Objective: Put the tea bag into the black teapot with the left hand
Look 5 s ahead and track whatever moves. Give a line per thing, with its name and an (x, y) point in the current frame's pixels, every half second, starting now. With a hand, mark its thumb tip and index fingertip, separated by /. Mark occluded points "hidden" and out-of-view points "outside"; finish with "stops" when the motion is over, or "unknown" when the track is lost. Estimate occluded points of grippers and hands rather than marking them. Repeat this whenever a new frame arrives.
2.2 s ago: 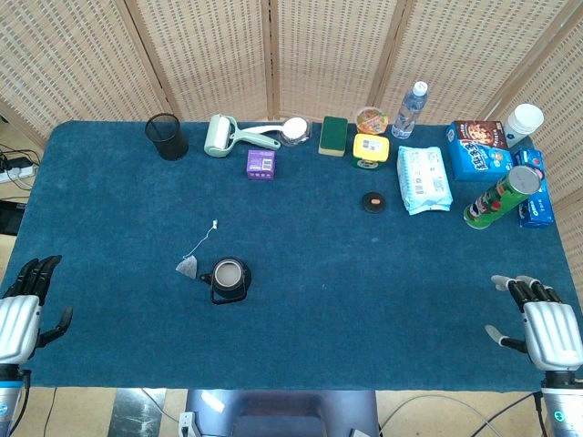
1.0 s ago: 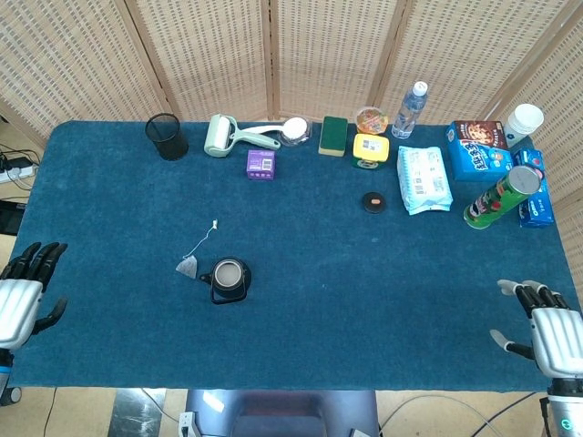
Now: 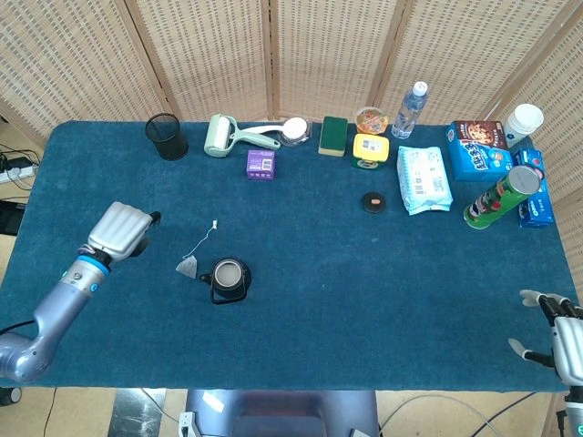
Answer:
tea bag: (188, 267) (188, 267) (188, 267) (188, 267) (188, 267) (188, 267) (188, 267) (188, 267) (188, 267) (189, 266) (214, 244)
left robot hand: (148, 240)/(159, 217) (175, 231)/(186, 205) (193, 225)/(202, 201) (209, 225)/(217, 203) (214, 226)/(222, 206) (216, 229)/(224, 208) (217, 229)/(223, 210) (215, 229)/(219, 218) (216, 225)/(219, 217) (216, 218)/(217, 213) (221, 227)/(221, 222)
right robot hand: (509, 340)/(521, 292) (521, 341)/(535, 293) (532, 343)/(547, 296) (541, 346)/(559, 300) (547, 348)/(566, 302) (551, 350)/(571, 305) (552, 350)/(573, 305) (551, 351)/(573, 306) (551, 351)/(573, 306) (544, 347)/(563, 301) (532, 344)/(549, 298)

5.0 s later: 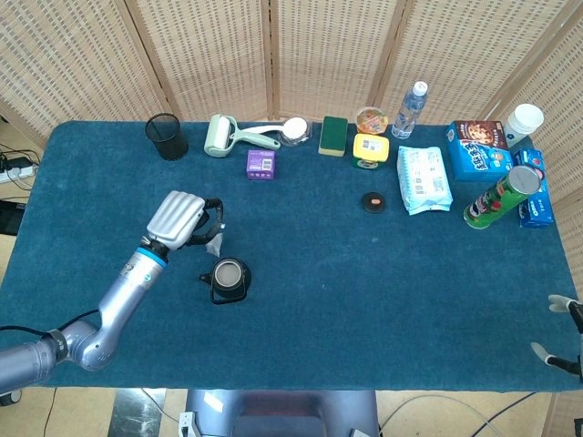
tea bag: (214, 244) (249, 277) (236, 259) (226, 265) (228, 274) stops
left robot hand: (221, 227)/(221, 222) (227, 239)/(227, 234) (219, 247)/(219, 242) (210, 258)/(211, 253) (211, 276)/(214, 270) (197, 278)/(198, 273) (171, 283)/(173, 276) (164, 289)/(179, 252) (156, 281)/(180, 252) (173, 287)/(200, 267) (196, 291)/(220, 273)
right robot hand: (532, 344)/(549, 298) (533, 344)/(550, 298) (532, 344)/(549, 298) (534, 345)/(551, 299) (533, 345)/(550, 299) (531, 346)/(548, 300) (528, 347)/(546, 300) (530, 346)/(547, 300) (527, 346)/(544, 299) (533, 348)/(550, 301) (540, 351)/(559, 305)

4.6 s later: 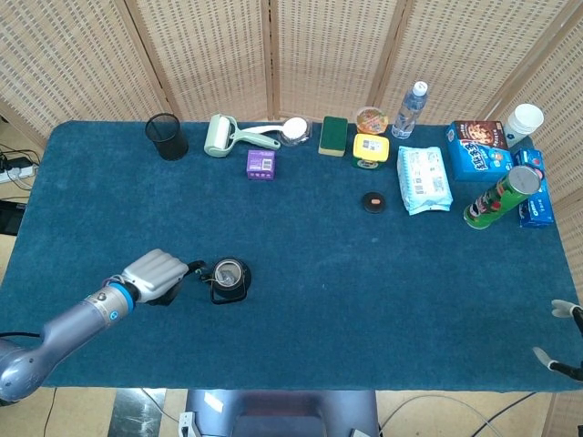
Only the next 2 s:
left robot hand: (180, 284)/(206, 267) (200, 293)/(224, 274) (204, 292)/(226, 274) (205, 280)/(228, 254) (177, 265)/(195, 225)
right robot hand: (535, 349)/(552, 302) (541, 351)/(561, 306) (544, 353)/(564, 308) (543, 351)/(562, 305) (532, 342)/(549, 296)

